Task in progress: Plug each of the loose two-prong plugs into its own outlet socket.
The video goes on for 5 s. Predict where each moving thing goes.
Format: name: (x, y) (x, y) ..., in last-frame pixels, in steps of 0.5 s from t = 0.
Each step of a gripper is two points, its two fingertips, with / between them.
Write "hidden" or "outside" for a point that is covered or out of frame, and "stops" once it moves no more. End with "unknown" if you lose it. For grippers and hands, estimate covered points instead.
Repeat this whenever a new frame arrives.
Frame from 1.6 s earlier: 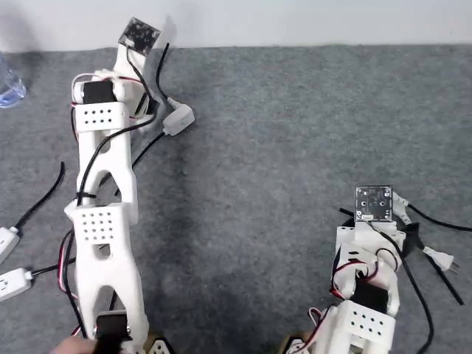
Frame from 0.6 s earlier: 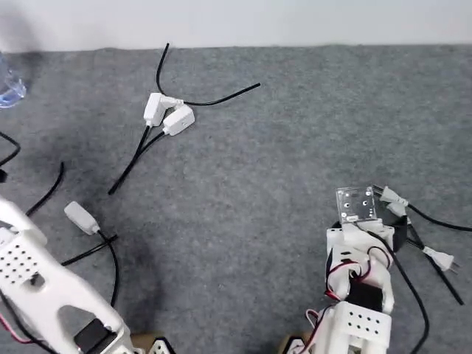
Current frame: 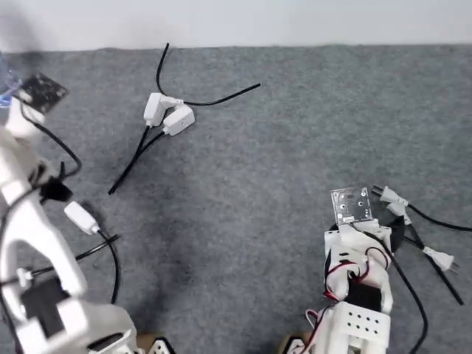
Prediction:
left gripper: (49, 193)/(72, 195) (57, 203)/(82, 201) (65, 212)/(91, 206) (70, 217)/(97, 207) (74, 219)/(99, 204) (76, 228)/(102, 217) (72, 227)/(90, 214) (99, 220)/(111, 216) (135, 212)/(142, 219) (170, 204)/(173, 223) (203, 216)/(204, 237)
right gripper: (371, 211)/(403, 215) (369, 211)/(402, 215) (367, 211)/(400, 214) (366, 211)/(399, 214) (366, 211)/(398, 214) (366, 211)/(398, 214) (362, 210)/(394, 212) (364, 210)/(397, 213) (369, 211)/(401, 214) (373, 211)/(405, 216) (375, 210)/(407, 216)

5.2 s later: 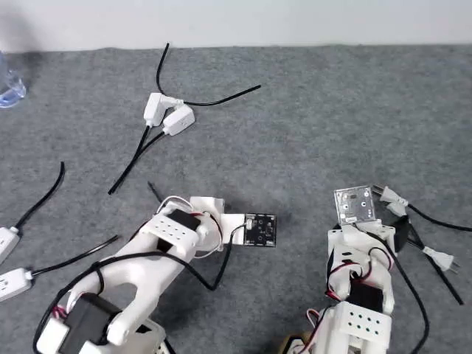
white outlet socket with black cord: hidden (236, 227) (236, 225) (235, 235) (235, 245) (236, 244) (234, 242) (232, 228) (233, 221) stops
left gripper: (211, 220)/(211, 241) (223, 217)/(223, 241) (219, 210)/(223, 238) (225, 220)/(227, 246) (225, 225)/(229, 252) (229, 228)/(228, 254) (230, 229)/(228, 253) (229, 216)/(228, 239) (229, 208)/(228, 233) (231, 206)/(231, 236) (224, 198)/(235, 223)

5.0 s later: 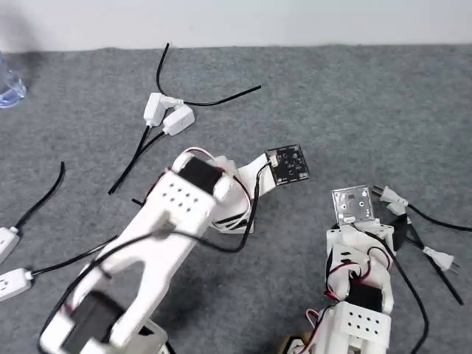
left gripper: (224, 198)/(235, 223) (181, 194)/(204, 204) (179, 195)/(203, 204) (177, 196)/(202, 204) (177, 196)/(202, 204) (179, 197)/(204, 204) (180, 198)/(205, 205) (181, 198)/(206, 205) (191, 197)/(216, 205) (212, 172)/(237, 177) (212, 168)/(236, 173)
right gripper: (374, 209)/(406, 214) (372, 208)/(404, 212) (375, 212)/(394, 199) (392, 209)/(400, 184) (399, 212)/(407, 188) (394, 209)/(400, 190) (393, 207)/(397, 195) (390, 205)/(393, 195) (360, 192)/(362, 183) (306, 193)/(307, 184) (267, 200)/(267, 191)

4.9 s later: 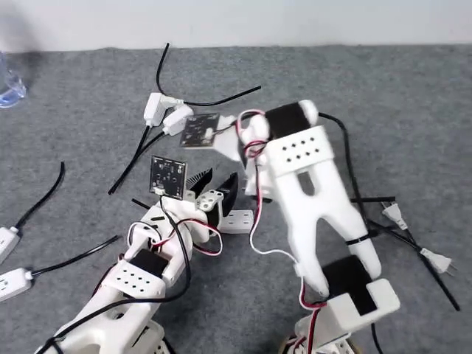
white two-prong plug with black cord: hidden hidden hidden hidden hidden hidden hidden hidden (220, 206) (251, 209) (298, 217)
left gripper: (212, 168)/(237, 173) (208, 169)/(232, 173) (204, 169)/(227, 175) (199, 170)/(224, 182) (197, 170)/(222, 182) (197, 170)/(223, 182) (204, 177)/(229, 187) (204, 176)/(229, 188) (174, 179)/(202, 182) (165, 180)/(195, 180) (169, 181)/(199, 181)
right gripper: (269, 200)/(269, 191) (259, 202)/(259, 193) (249, 204)/(250, 195) (240, 207)/(241, 198) (239, 206)/(240, 197) (242, 208)/(243, 199) (244, 209)/(245, 200) (239, 206)/(240, 198) (240, 205)/(241, 193) (275, 204)/(277, 187) (335, 219)/(339, 197)

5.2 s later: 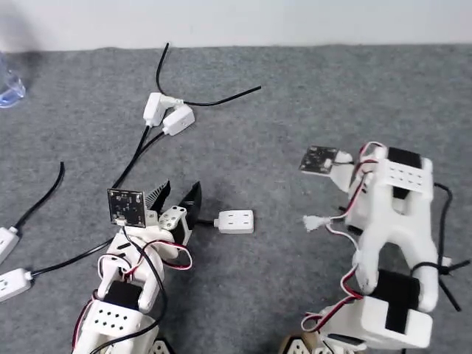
white two-prong plug with black cord: (315, 222) hidden hidden hidden hidden hidden hidden hidden hidden (275, 226) (266, 221)
left gripper: (169, 181)/(199, 181) (169, 180)/(200, 182) (170, 180)/(200, 182) (176, 181)/(206, 184) (176, 181)/(206, 184) (176, 181)/(206, 184) (176, 181)/(206, 184) (176, 181)/(206, 184) (176, 181)/(206, 184) (204, 191)/(233, 200) (214, 195)/(244, 205)
right gripper: (357, 230)/(362, 206) (317, 237)/(317, 214) (319, 239)/(319, 216) (324, 228)/(325, 209) (327, 227)/(329, 211) (322, 229)/(324, 217) (316, 230)/(318, 218) (314, 234)/(316, 222) (310, 232)/(312, 220) (287, 232)/(289, 220) (270, 227)/(271, 215)

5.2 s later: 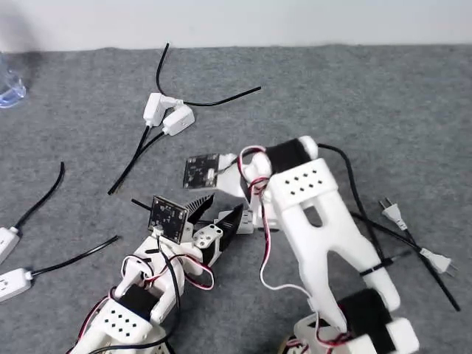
white two-prong plug with black cord: (260, 217) (253, 212) (242, 209) (248, 215) hidden hidden hidden (251, 211) (247, 215) stops
left gripper: (214, 194)/(243, 204) (211, 192)/(240, 203) (211, 192)/(240, 203) (210, 192)/(240, 202) (211, 192)/(240, 202) (184, 186)/(214, 190) (169, 186)/(199, 187) (173, 191)/(203, 194) stops
right gripper: (264, 223)/(265, 211) (256, 218)/(257, 206) (246, 215)/(247, 203) (251, 220)/(252, 208) (254, 214)/(256, 202) (260, 206)/(267, 197) (255, 207)/(265, 201) (246, 212)/(257, 207) (241, 216)/(252, 211) stops

